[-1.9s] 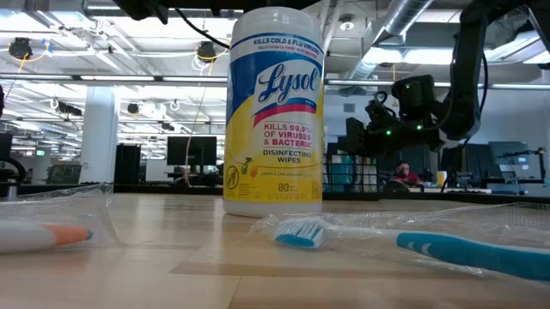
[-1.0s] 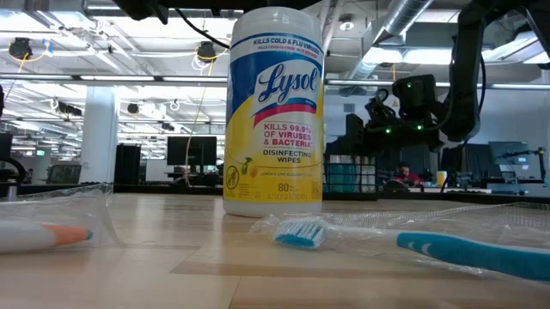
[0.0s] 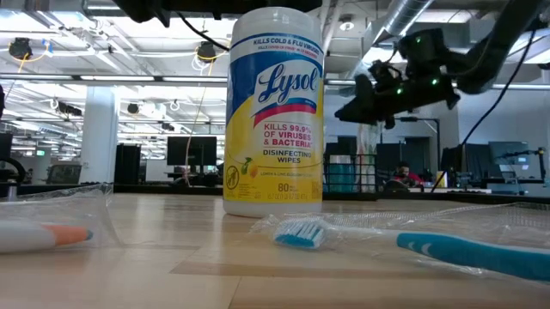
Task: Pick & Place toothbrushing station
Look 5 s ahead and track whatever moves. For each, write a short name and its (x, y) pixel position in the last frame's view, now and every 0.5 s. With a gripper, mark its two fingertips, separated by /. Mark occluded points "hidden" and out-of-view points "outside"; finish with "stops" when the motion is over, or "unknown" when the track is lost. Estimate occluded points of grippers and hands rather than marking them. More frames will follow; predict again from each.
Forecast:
robot's right gripper: (335, 116)/(338, 118) (347, 91)/(349, 95) (360, 73)/(359, 82) (387, 44)/(381, 59) (402, 8)/(395, 29) (395, 106)/(392, 119) (375, 139)/(376, 149) (364, 158)/(365, 166) (365, 210)/(365, 215) (352, 217)/(354, 224) (346, 218)/(348, 224)

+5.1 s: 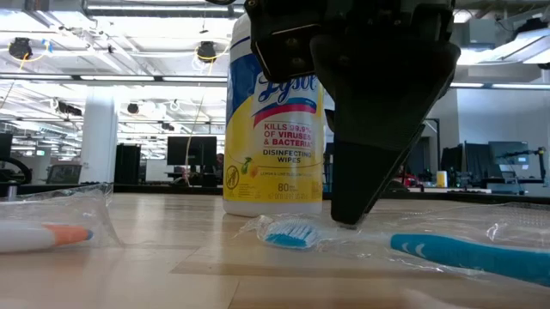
teal and white wrapped toothbrush: (416, 247) (426, 245) (433, 242) (427, 184) (412, 66) (419, 31) (431, 19) (418, 33) (410, 57) (409, 78) (394, 86)
robot's right gripper: (345, 218)/(347, 224) (359, 225)/(360, 228) (383, 251)/(383, 251) (371, 198)/(371, 199) (367, 80)/(367, 80) outside outside (385, 13)/(385, 13) (389, 35)/(389, 35) (396, 58)/(396, 58) (377, 69)/(377, 69)

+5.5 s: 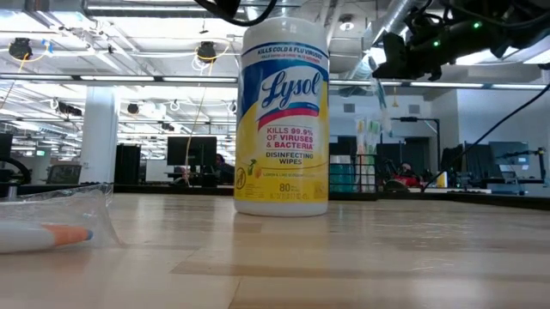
teal and white wrapped toothbrush: (379, 93) (370, 99) (366, 103) (371, 104) (376, 112) (370, 126) (364, 141) (362, 152) stops
robot's right gripper: (374, 75)/(374, 75) (373, 78)/(373, 78) (360, 88)/(360, 88) (364, 92)/(364, 92) (378, 91)/(378, 91) (370, 102)/(370, 102) (363, 124)/(363, 124) (361, 139)/(362, 140) (358, 134)/(361, 135) stops

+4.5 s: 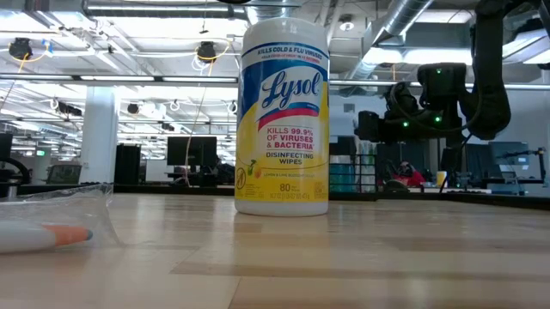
robot's right gripper: (355, 132)/(358, 133) (354, 133)/(359, 134) (351, 133)/(362, 134) (353, 127)/(363, 127) (360, 100)/(370, 101) (360, 75)/(367, 78) (362, 67)/(367, 69) (360, 56)/(366, 59) stops

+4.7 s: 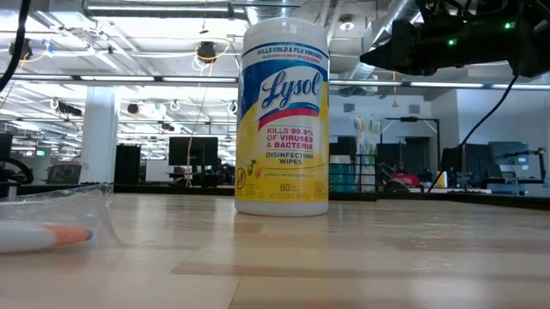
blue and white wrapped toothbrush: (26, 228) (26, 228) (27, 227) (35, 220) (43, 213) (66, 182) (115, 117) (163, 51) (205, 10) (233, 5) (242, 6)
robot's right gripper: (361, 60)/(366, 62) (361, 61)/(366, 63) (361, 61)/(366, 63) (360, 61)/(366, 64) (360, 64)/(366, 66) (360, 64)/(366, 66) (357, 53)/(362, 56) (353, 20)/(357, 24) (345, 1)/(348, 5) outside outside

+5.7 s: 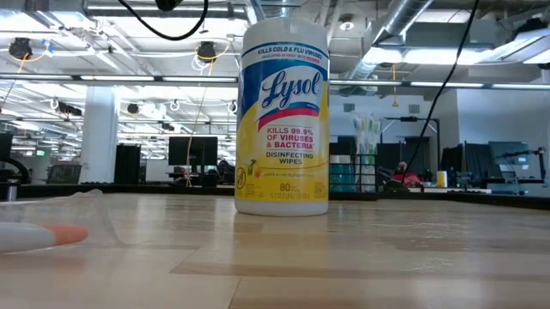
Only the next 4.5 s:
blue and white wrapped toothbrush: (255, 7) (251, 7) (247, 7) (254, 6) (262, 5) (275, 30) hidden hidden hidden hidden
robot's right gripper: outside outside outside outside outside (274, 16)/(274, 16) (300, 50)/(300, 50) (314, 77)/(314, 77) (319, 84)/(319, 84) (315, 102)/(315, 102)

